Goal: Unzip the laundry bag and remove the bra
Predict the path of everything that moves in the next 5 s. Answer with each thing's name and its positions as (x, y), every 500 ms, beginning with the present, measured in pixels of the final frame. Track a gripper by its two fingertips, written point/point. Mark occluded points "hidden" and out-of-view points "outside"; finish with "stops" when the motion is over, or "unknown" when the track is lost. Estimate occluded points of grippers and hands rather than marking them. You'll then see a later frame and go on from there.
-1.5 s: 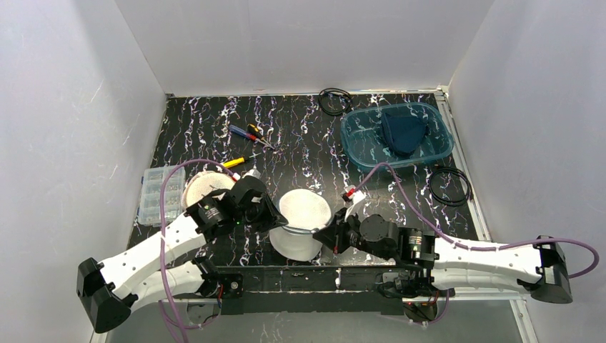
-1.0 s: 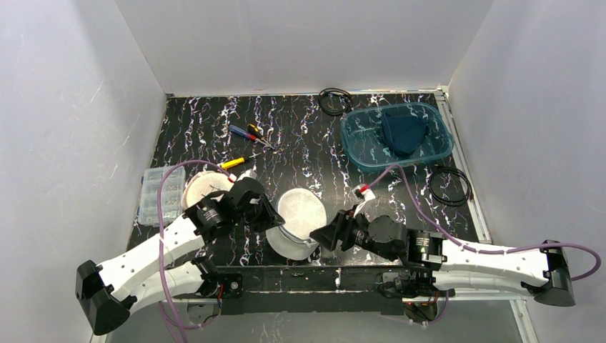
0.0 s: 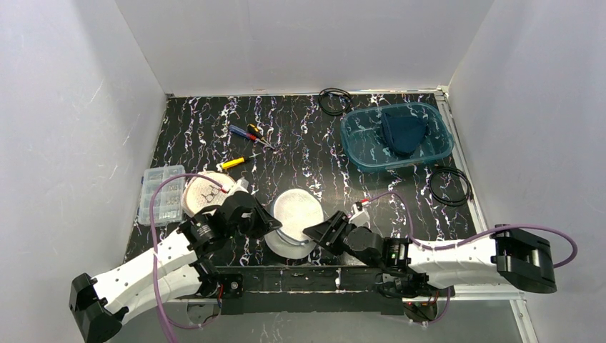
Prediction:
white mesh laundry bag: (294, 224) (289, 223) (284, 222) (282, 222) (291, 227) (299, 232) (300, 227) (290, 205) (296, 209) stops
robot's left gripper: (279, 224)/(281, 223) (274, 226)/(277, 224) (234, 211)/(248, 205) (230, 214)/(250, 211) (249, 224)/(275, 224) (262, 231)/(280, 230) (274, 225)/(275, 225) (271, 179)/(273, 179) (275, 191)/(276, 191) (281, 193)/(282, 193) (285, 194)/(287, 194)
robot's right gripper: (304, 230)/(312, 237) (304, 229)/(304, 229) (292, 197)/(292, 197) (306, 218)/(306, 218) (316, 222)/(316, 222) (323, 227)/(323, 227) (321, 232)/(328, 225) (320, 199)/(333, 196) (308, 185)/(321, 192) (295, 180)/(309, 188) (293, 187)/(308, 195)

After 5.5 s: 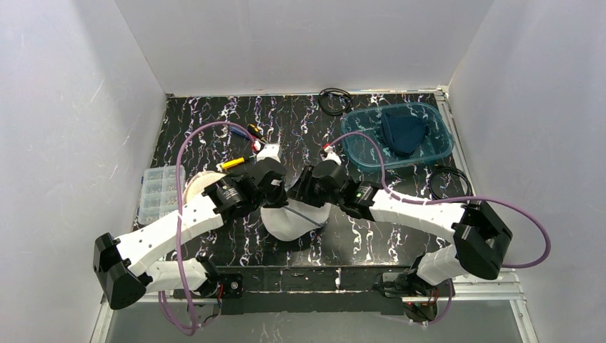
white mesh laundry bag: (295, 211) (295, 210) (299, 209) (305, 209) (304, 210) (299, 214) (301, 221) (301, 221) (299, 222) (303, 229) (308, 232)
pale green face mask: hidden hidden (291, 203) (288, 203) (287, 204) (282, 210) (281, 218) (282, 217) (279, 221) (280, 225) (285, 228)
robot's left gripper: (285, 196)/(287, 196) (278, 196)/(279, 196) (270, 195)/(272, 195) (270, 204)/(271, 204) (269, 208)/(270, 208) (262, 217)/(264, 217) (259, 223)/(261, 223) (260, 222)/(261, 222) (250, 226)/(251, 226) (253, 231)/(255, 231) (261, 230)/(262, 230)
robot's right gripper: (286, 194)/(296, 197) (298, 196)/(298, 196) (331, 205)/(331, 205) (354, 211)/(374, 209) (302, 201)/(315, 196) (291, 220)/(300, 213) (303, 236)/(316, 225) (274, 219)/(289, 208) (262, 227)/(280, 212) (283, 234)/(301, 219) (273, 232)/(293, 216)

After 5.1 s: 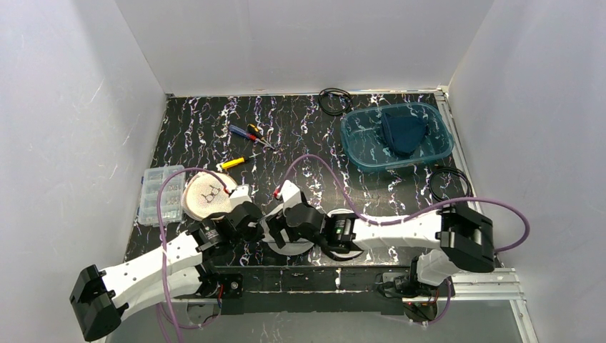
pale green face mask: (286, 228) hidden hidden (294, 224) (294, 228) (297, 231) hidden hidden (307, 217) (328, 189) (349, 161)
robot's left gripper: (261, 230)/(263, 229) (261, 230)/(262, 230) (261, 231)/(262, 230) (261, 231)/(263, 231) (268, 230)/(269, 230) (271, 230)/(272, 230) (271, 230)/(272, 230) (271, 229)/(273, 229) (272, 230)/(273, 230) (275, 226)/(276, 226) (274, 207)/(276, 207)
robot's right gripper: (270, 231)/(290, 215) (271, 228)/(288, 218) (287, 221)/(287, 221) (293, 217)/(293, 217) (290, 227)/(302, 219) (275, 231)/(298, 217) (287, 233)/(307, 222) (300, 222)/(300, 222) (300, 233)/(300, 233) (285, 234)/(285, 234) (310, 175)/(310, 175)

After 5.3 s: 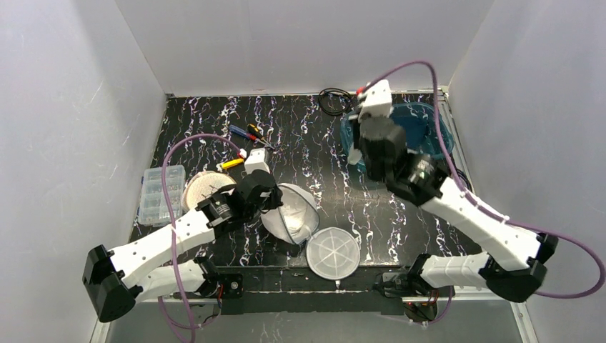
pale green face mask: (363, 144) (405, 110) (392, 132) (375, 145) (368, 145) stops
white bra: (294, 217) (294, 219) (294, 221) (294, 222) (293, 223) (289, 226) (284, 231) (282, 233) stops
robot's left gripper: (280, 192)/(281, 191) (278, 195)/(280, 195) (276, 203)/(278, 203) (276, 206)/(277, 206) (275, 208)/(276, 207) (271, 209)/(272, 209) (261, 219)/(262, 219) (255, 227)/(256, 227) (252, 232)/(253, 232) stops
robot's right gripper: (361, 120)/(361, 120) (393, 111)/(393, 111) (383, 122)/(383, 122) (360, 135)/(370, 133) (347, 119)/(372, 117) (288, 184)/(303, 174) (274, 224)/(291, 212) (279, 232)/(296, 220) (261, 238)/(277, 225) (272, 231)/(278, 226) (285, 230)/(285, 230)

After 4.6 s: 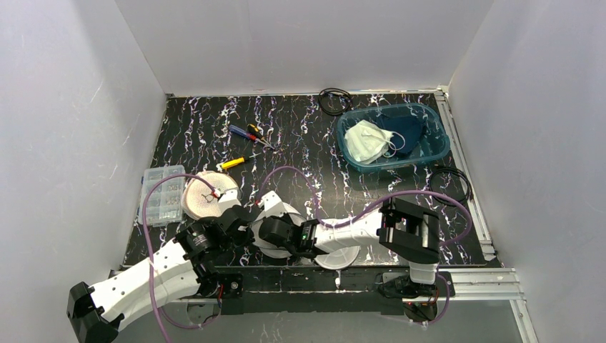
white mesh laundry bag: (304, 237) (304, 238) (305, 240) (307, 239) (309, 239) (310, 241) (310, 245) (308, 253) (302, 245) (306, 230) (311, 222)
white bra: (279, 234) (280, 234) (283, 236) (285, 236) (287, 237) (288, 239) (287, 240) (282, 239) (290, 216) (305, 201) (302, 195)
robot's left gripper: (251, 233)/(252, 233) (251, 234)/(253, 233) (257, 235)/(259, 235) (259, 237)/(260, 237) (258, 237)/(259, 236) (258, 237)/(259, 237) (258, 238)/(260, 238) (263, 231)/(265, 230) (270, 215)/(271, 215) (277, 206)/(278, 205) (285, 205)/(286, 205)
robot's right gripper: (276, 229)/(278, 227) (285, 230)/(285, 230) (283, 239)/(294, 230) (258, 236)/(273, 224) (268, 241)/(285, 230) (281, 236)/(282, 236) (288, 237)/(288, 237) (278, 253)/(278, 253) (282, 231)/(282, 231) (301, 210)/(301, 210) (296, 196)/(296, 196)

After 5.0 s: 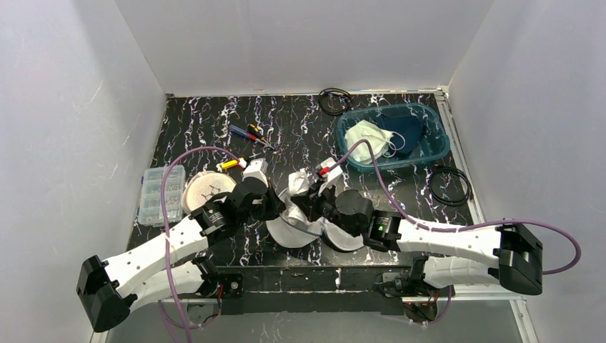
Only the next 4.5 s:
white bra: (301, 194) (305, 197) (315, 185) (315, 183) (315, 181) (314, 177) (312, 167) (303, 153) (305, 155) (305, 159)
robot's left gripper: (284, 205)/(286, 205) (277, 207)/(279, 207) (269, 210)/(281, 208) (266, 192)/(291, 183) (298, 191)/(323, 179) (311, 186)/(315, 184) (302, 168)/(304, 167) (291, 148)/(292, 147) (295, 154)/(296, 153) (295, 155)/(295, 155)
robot's right gripper: (293, 195)/(293, 195) (301, 200)/(301, 200) (312, 189)/(312, 189) (317, 192)/(317, 192) (312, 193)/(312, 193) (309, 200)/(313, 189) (309, 189)/(332, 165) (315, 182)/(330, 180) (311, 169)/(323, 171) (303, 165)/(312, 167)

